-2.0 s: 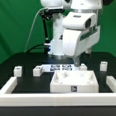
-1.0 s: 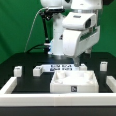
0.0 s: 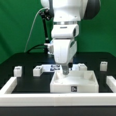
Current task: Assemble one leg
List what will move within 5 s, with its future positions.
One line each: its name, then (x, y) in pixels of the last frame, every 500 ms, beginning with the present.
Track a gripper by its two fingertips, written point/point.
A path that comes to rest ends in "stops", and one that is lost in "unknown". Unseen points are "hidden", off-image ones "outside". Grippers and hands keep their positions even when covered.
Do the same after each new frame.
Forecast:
white square tabletop: (74, 82) (74, 82) (74, 82) (74, 82) (74, 82) (74, 82) (74, 82) (74, 82) (72, 83) (77, 83) (81, 84)
gripper: (66, 74)/(69, 68) (66, 72)/(68, 67) (67, 71)/(69, 67) (71, 70)/(74, 66) (72, 71)/(73, 67) (70, 77)/(71, 72) (67, 79)/(69, 74) (68, 77)/(68, 76) (68, 77)/(68, 76) (69, 78)/(69, 77) (70, 78)/(70, 78)

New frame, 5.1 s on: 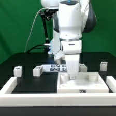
white square tabletop: (81, 84) (89, 86) stops
gripper: (72, 78)/(72, 78) (78, 80)/(78, 80) (78, 80)/(78, 80) (79, 82)/(78, 78) (79, 83)/(77, 77) (79, 73)/(79, 68) (78, 70)/(81, 65) (75, 68)/(87, 65) (85, 65)/(100, 64) (87, 63)/(101, 64) (92, 61)/(106, 61)

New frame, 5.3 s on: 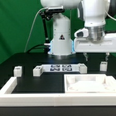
white table leg with tags: (104, 66) (104, 66) (104, 66) (103, 66) (103, 66) (102, 66) (101, 65) (99, 63) (97, 61) (98, 59) (104, 55)
gripper: (91, 61)/(105, 61) (92, 60)/(106, 60) (95, 60)/(109, 61) (98, 64)/(112, 65) (97, 65)/(109, 66) (100, 65)/(106, 66) (100, 65)/(106, 66) (95, 59)/(101, 59) (95, 63)/(101, 63) (95, 57)/(102, 57) (100, 57)/(107, 56)

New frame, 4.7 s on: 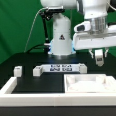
white table leg with tags: (99, 57) (107, 54) (106, 55) (102, 57) (102, 58) (105, 62) (108, 67) (109, 71) (109, 74) (109, 77) (109, 77)
gripper: (96, 58)/(103, 57) (102, 55)/(110, 53) (103, 54)/(111, 53) (97, 56)/(104, 56) (96, 57)/(103, 56) (106, 61)/(114, 60) (108, 65)/(115, 64) (106, 71)/(114, 70) (105, 75)/(113, 75) (105, 77)/(113, 77) (100, 78)/outside

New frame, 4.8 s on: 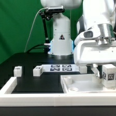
gripper: (104, 78)/(112, 77) (99, 78)/outside (99, 74)/outside (101, 76)/outside (98, 79)/outside (103, 78)/(111, 77) (103, 78)/(112, 77) (106, 77)/(115, 79) (107, 77)/(115, 79) (101, 77)/outside (99, 79)/outside

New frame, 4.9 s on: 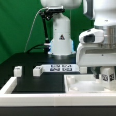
gripper: (100, 78)/outside (99, 81)/outside (102, 80)/(114, 78) (104, 79)/(113, 79) (105, 79)/(114, 80) (107, 79)/(113, 81) (106, 78)/(115, 82) (103, 77)/outside (100, 78)/outside (101, 79)/outside (104, 79)/(113, 78)

